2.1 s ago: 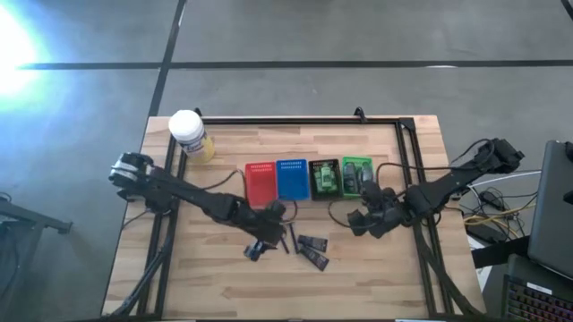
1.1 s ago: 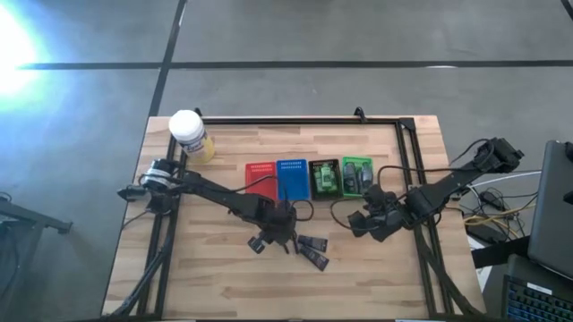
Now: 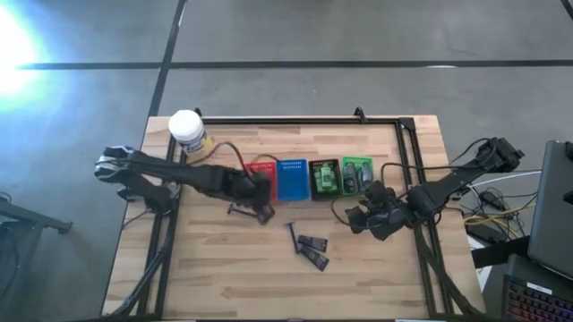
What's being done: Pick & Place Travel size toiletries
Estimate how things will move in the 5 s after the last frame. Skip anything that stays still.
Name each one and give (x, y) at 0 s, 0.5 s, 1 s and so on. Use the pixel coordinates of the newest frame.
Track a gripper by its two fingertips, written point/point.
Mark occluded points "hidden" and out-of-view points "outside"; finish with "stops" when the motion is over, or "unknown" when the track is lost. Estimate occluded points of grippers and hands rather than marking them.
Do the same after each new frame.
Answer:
dark blue razor: (243, 212) (243, 212) (243, 212) (243, 212) (243, 212) (243, 212) (243, 213) (243, 217) (260, 211) (258, 176) (264, 184)
robot's left gripper: (268, 199)/(268, 200) (260, 175)/(261, 175) (257, 178)/(262, 178) (254, 205)/(254, 213) (239, 207)/(237, 216) (241, 205)/(238, 217) (239, 207)/(238, 213) (238, 213)/(238, 215) (264, 215)/(265, 216) (257, 180)/(258, 180) (259, 183)/(262, 183)

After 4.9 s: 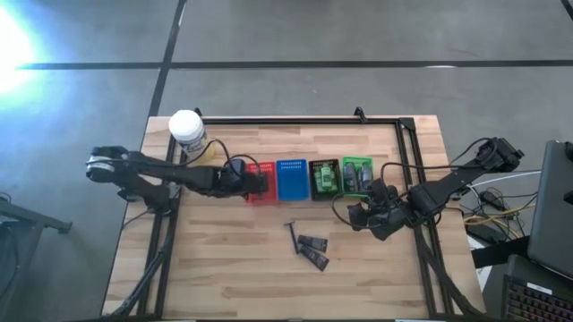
dark razor with gray head: (293, 237) (293, 237) (293, 237) (293, 237) (293, 237) (297, 230) (297, 227) (296, 224) stops
robot's left gripper: (258, 183)/(261, 183) (286, 208)/(287, 212) (300, 222)/(296, 232) (300, 228)/(290, 236) (288, 229)/(285, 232) (277, 231)/(277, 232) (275, 218)/(275, 219) (292, 204)/(296, 219) (291, 205)/(294, 217) (294, 215)/(294, 216) (289, 224)/(290, 225)

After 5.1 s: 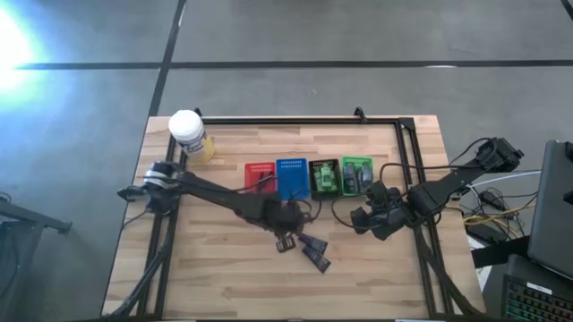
dark razor with gray head: (292, 225) (268, 193) (258, 183) stops
small black tube: (313, 242) (313, 242) (313, 242) (313, 242) (313, 242) (313, 242) (313, 242) (316, 241) (316, 241) (315, 232) (301, 197)
robot's left gripper: (288, 224)/(289, 226) (262, 198)/(263, 199) (258, 188)/(259, 188) (258, 187)/(264, 187) (297, 219)/(298, 227) (311, 231)/(308, 245) (313, 227)/(310, 239) (310, 230)/(306, 242) (309, 232)/(306, 244) (308, 233)/(306, 240) (296, 205)/(302, 209)
robot's right gripper: (352, 213)/(366, 204) (353, 210)/(365, 202) (353, 210)/(365, 202) (352, 210)/(366, 202) (352, 214)/(366, 204) (352, 221)/(366, 211) stops

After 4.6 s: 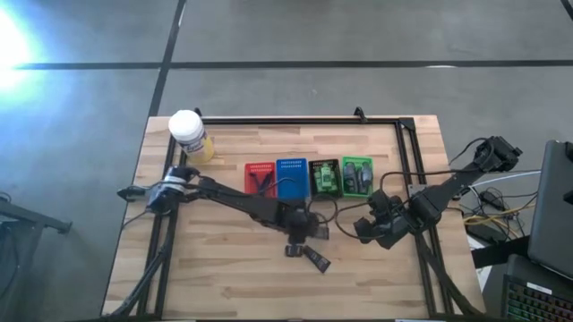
small black tube: (314, 231) (297, 189) stops
small black tube: (316, 259) (316, 259) (316, 259) (316, 259) (316, 259) (316, 259) (316, 259) (318, 249) (304, 207) (290, 182) (287, 181)
robot's left gripper: (306, 229)/(306, 237) (293, 197)/(300, 199) (290, 183)/(296, 182) (294, 187)/(306, 190) (312, 233)/(310, 248) (314, 243)/(309, 257) (311, 247)/(305, 259) (309, 248)/(306, 255) (302, 216)/(308, 222) (284, 184)/(291, 185) (287, 179)/(299, 181)

